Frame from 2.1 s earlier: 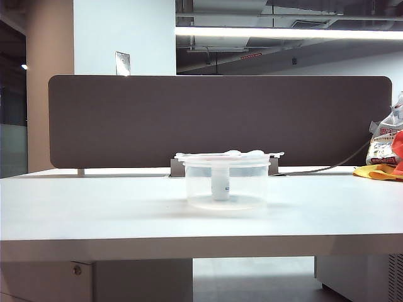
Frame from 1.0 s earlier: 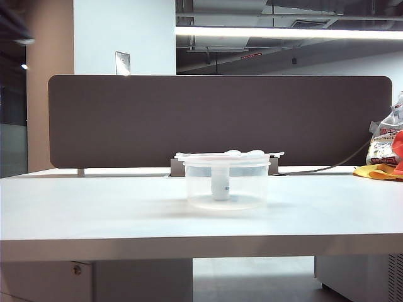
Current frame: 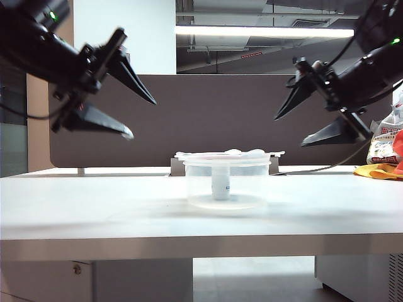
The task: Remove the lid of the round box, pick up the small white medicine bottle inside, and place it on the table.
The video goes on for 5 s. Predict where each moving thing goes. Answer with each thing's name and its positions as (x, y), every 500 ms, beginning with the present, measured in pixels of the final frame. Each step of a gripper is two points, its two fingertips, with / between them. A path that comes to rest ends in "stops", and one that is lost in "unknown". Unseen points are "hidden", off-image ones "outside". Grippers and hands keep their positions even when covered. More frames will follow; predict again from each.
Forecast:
translucent round lid with tabs: (227, 157) (227, 157) (227, 157) (227, 157) (227, 156) (228, 153) (227, 141) (253, 111) (293, 121) (324, 141) (321, 134)
clear round plastic box: (227, 183) (227, 183) (227, 183) (227, 183) (227, 183) (229, 182) (228, 182) (228, 182) (230, 182) (237, 182) (241, 182)
small white medicine bottle: (220, 182) (220, 182) (220, 182) (220, 182) (220, 182) (222, 181) (221, 181) (221, 181) (223, 181) (229, 180) (234, 180)
robot's left gripper: (130, 132)/(152, 105) (154, 148)/(173, 121) (163, 163)/(179, 140) (176, 155)/(185, 139) (179, 170)/(189, 154) (183, 162)/(186, 157) (187, 150)/(188, 148) (238, 110)/(239, 109) (285, 125)/(286, 124) (291, 102)/(291, 102) (279, 117)/(280, 116)
robot's right gripper: (277, 118)/(302, 144) (272, 139)/(292, 159) (272, 138)/(289, 156) (271, 138)/(285, 154) (270, 148)/(282, 161) (274, 149)/(277, 153) (269, 135)/(270, 137) (275, 118)/(277, 120) (327, 118)/(329, 120) (360, 126)/(362, 128) (350, 105)/(351, 107)

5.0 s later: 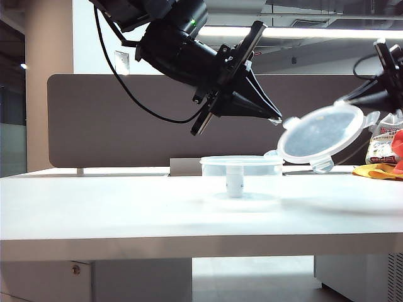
translucent round lid with tabs: (321, 133) (318, 114) (332, 126) (367, 169) (367, 198) stops
robot's left gripper: (279, 117)/(280, 116) (277, 122)/(278, 121) (274, 126)/(275, 125) (236, 129)/(242, 120) (201, 103)/(208, 97) (160, 77)/(168, 72) (151, 44)/(158, 40) stops
robot's right gripper: (347, 100)/(348, 103) (333, 49)/(334, 52) (339, 82)/(340, 85) (343, 100)/(353, 117) (334, 91)/(345, 108) (271, 95)/(287, 106) (250, 87)/(273, 94) (227, 126)/(245, 132) (221, 154)/(247, 160) (220, 162)/(244, 168) (226, 163)/(239, 166)

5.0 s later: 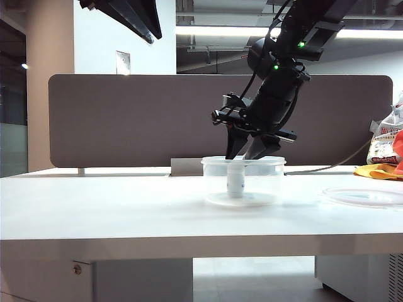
clear round plastic box: (242, 182) (242, 182) (222, 184) stops
small white medicine bottle: (236, 180) (233, 166) (194, 145) (170, 130) (155, 132) (147, 150) (140, 170) (139, 182) (139, 189) stops
robot's left gripper: (152, 42)/(159, 38) (151, 42)/(158, 39) (147, 44)/(154, 41) (138, 48)/(145, 46) (123, 20)/(130, 18) outside outside outside outside outside outside
robot's right gripper: (226, 163)/(239, 166) (226, 156)/(238, 159) (186, 128)/(198, 132) (163, 111)/(176, 115) (146, 113)/(159, 117) (131, 124)/(146, 128) (128, 148)/(143, 151) (127, 168)/(144, 171) (117, 160)/(150, 165) (166, 87)/(188, 92) (188, 90)/(208, 95)

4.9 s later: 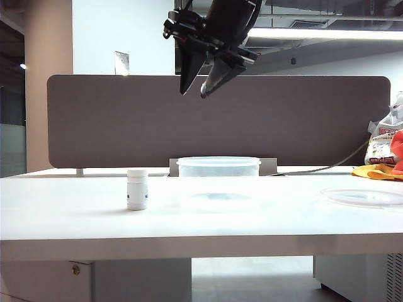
robot's right gripper: (183, 92)/(202, 97) (224, 75)/(243, 79) (286, 67)/(307, 69) (345, 55)/(366, 56) (357, 42)/(357, 42) (379, 25)/(379, 25) outside outside outside outside outside

